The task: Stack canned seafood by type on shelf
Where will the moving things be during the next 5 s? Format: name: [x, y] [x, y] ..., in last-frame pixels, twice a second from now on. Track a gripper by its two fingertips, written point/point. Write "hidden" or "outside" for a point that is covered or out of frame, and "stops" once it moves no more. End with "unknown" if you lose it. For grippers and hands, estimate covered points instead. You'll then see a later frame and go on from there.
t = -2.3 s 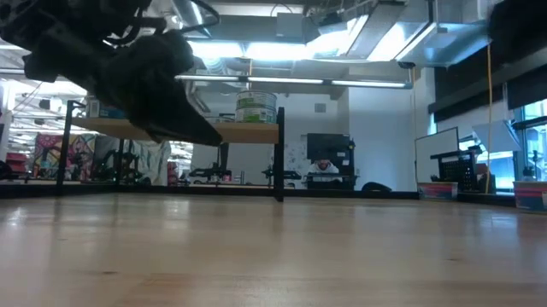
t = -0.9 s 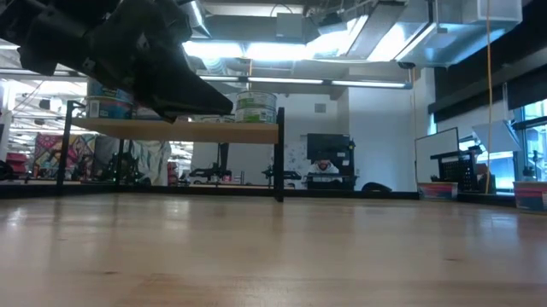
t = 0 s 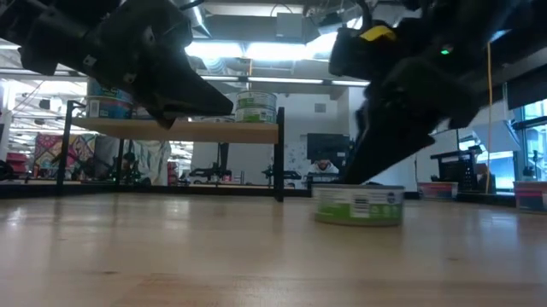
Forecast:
green and white can: [358, 205] [354, 205] [353, 205] [353, 205] [353, 205] [351, 204] [344, 201] [345, 202] [345, 202] [337, 194] [332, 192]
robot's left gripper: [231, 109]/[231, 107] [229, 116]/[229, 114] [235, 111]/[236, 93] [306, 121]/[313, 108] [327, 164]/[336, 159] [322, 184]/[326, 185] [308, 194]/[312, 194] [307, 195]/[311, 195] [309, 193]/[313, 192] [298, 200]/[302, 199] [295, 195]/[299, 193]
robot's right gripper: [354, 174]/[350, 170] [374, 137]/[360, 130] [438, 113]/[417, 112] [452, 167]/[436, 167] [442, 164]/[429, 164] [439, 160]/[426, 162] [411, 126]/[393, 129] [398, 167]/[357, 128] [392, 195]/[357, 153] [396, 203]/[357, 161] [365, 210]/[332, 163]

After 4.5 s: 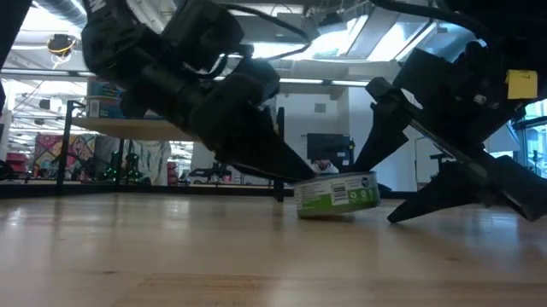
green and white can: [337, 194] [332, 192] [324, 183] [320, 119] [263, 49] [220, 46] [219, 71] [209, 70] [200, 66] [188, 46] [192, 39]
robot's left gripper: [298, 200]/[302, 199] [295, 195]/[299, 193] [294, 186]/[299, 181] [201, 142]/[195, 137] [132, 142]/[119, 133] [121, 141]/[105, 131] [137, 40]/[119, 21] [170, 31]/[161, 23] [182, 46]/[175, 45] [186, 50]/[175, 49] [187, 37]/[183, 38]
robot's right gripper: [396, 203]/[357, 161] [365, 210]/[332, 163] [346, 196]/[333, 173] [327, 97]/[323, 89] [270, 29]/[272, 25] [223, 31]/[227, 24] [219, 53]/[222, 46] [212, 48]/[214, 44] [201, 38]/[204, 36] [188, 19]/[193, 21] outside

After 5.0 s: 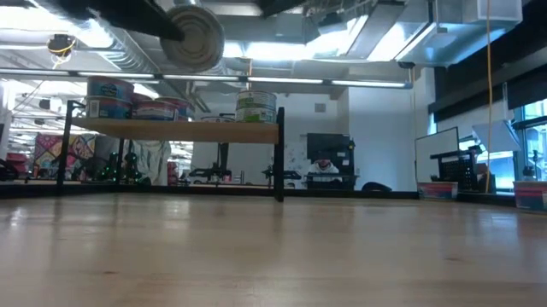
green and white can: [192, 39] [213, 26] [223, 76] [220, 100] [216, 105] stops
robot's left gripper: [187, 37]/[183, 38] [205, 19]/[208, 26] [219, 66]/[218, 75] [218, 92]/[217, 99] [210, 102]/[210, 109] [214, 104]/[214, 115] [214, 105]/[215, 113] [213, 99]/[213, 106] [216, 93]/[218, 100] [206, 57]/[206, 49] [181, 112]/[176, 100]
robot's right gripper: outside [410, 150]/[384, 126] [414, 200]/[395, 173] [408, 198]/[391, 173] [406, 197]/[389, 172] [405, 197]/[388, 172] [405, 197]/[388, 172] [397, 191]/[382, 169] [400, 193]/[383, 171] [397, 192]/[384, 178] [476, 130]/[474, 117]

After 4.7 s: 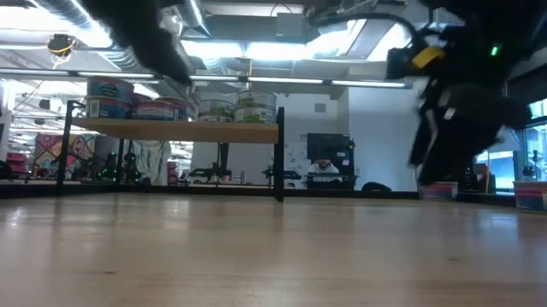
blue and pink can: [539, 196] [539, 196] [539, 196] [463, 196] [364, 196] [317, 196] [318, 196] [328, 197] [337, 197] [344, 197] [340, 195]
robot's left gripper: [193, 80]/[187, 69] [177, 125]/[174, 117] [174, 135]/[171, 128] [177, 133]/[175, 125] [184, 126]/[182, 116] [185, 125]/[184, 117] [250, 107]/[252, 96] [309, 148]/[310, 148] [319, 168]/[319, 168] [319, 198]/[319, 198] [305, 194]/[305, 194]
robot's right gripper: [424, 171]/[412, 155] [510, 132]/[510, 121] outside [468, 173]/[468, 173] [365, 183]/[365, 183] [305, 170]/[305, 171] [358, 108]/[358, 109] [365, 95]/[365, 96] [368, 89]/[360, 99] [379, 96]/[360, 108] [394, 143]/[358, 126]

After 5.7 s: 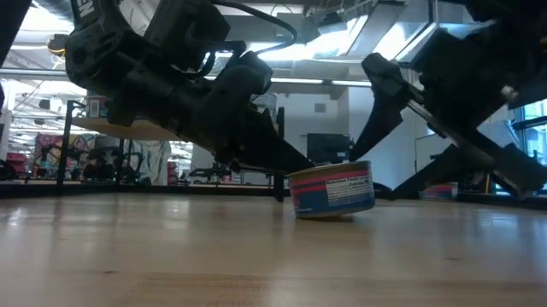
blue and pink can: [331, 190] [330, 194] [329, 193] [320, 194] [306, 193] [299, 188] [297, 188] [296, 189] [294, 190] [284, 189] [275, 184]
robot's left gripper: [303, 192]/[303, 192] [303, 191]/[303, 191] [302, 192]/[302, 192] [299, 170]/[299, 170] [283, 181]/[283, 181] [271, 183]/[271, 183] [270, 184]/[270, 184] [270, 184]/[270, 184] [273, 179]/[273, 179] [273, 178]/[273, 178] [273, 168]/[273, 168]
robot's right gripper: [391, 178]/[354, 141] [381, 207]/[345, 165] [372, 178]/[340, 136] [380, 166]/[347, 124] [378, 174]/[342, 133] [345, 184]/[318, 137] [341, 191]/[313, 146] [338, 203]/[310, 161] [328, 206]/[299, 168] [314, 200]/[289, 164] [306, 195]/[284, 164]

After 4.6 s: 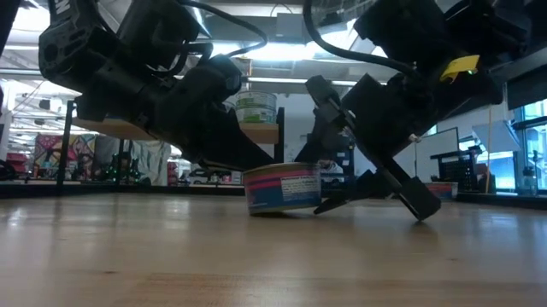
blue and pink can: [282, 188] [274, 183] [272, 182] [273, 182] [278, 183] [289, 178] [290, 174] [272, 151] [256, 132] [240, 108] [231, 93]
robot's left gripper: [273, 178]/[273, 178] [269, 160]/[269, 160] [222, 158]/[222, 158] [241, 207]/[241, 207] [246, 205]/[246, 205] [257, 196]/[257, 196] [245, 201]/[245, 201] [200, 115]/[200, 115] [215, 85]/[204, 80] [227, 92]/[212, 97] [226, 91]/[216, 94]
robot's right gripper: [311, 198]/[288, 165] [304, 193]/[283, 163] [304, 193]/[283, 162] [304, 192]/[283, 161] [306, 196]/[282, 159] [293, 179]/[277, 149] [291, 174]/[280, 149] [254, 124]/[251, 105] [244, 107]/[246, 95] [226, 69]/[232, 67] [217, 40]/[225, 45]

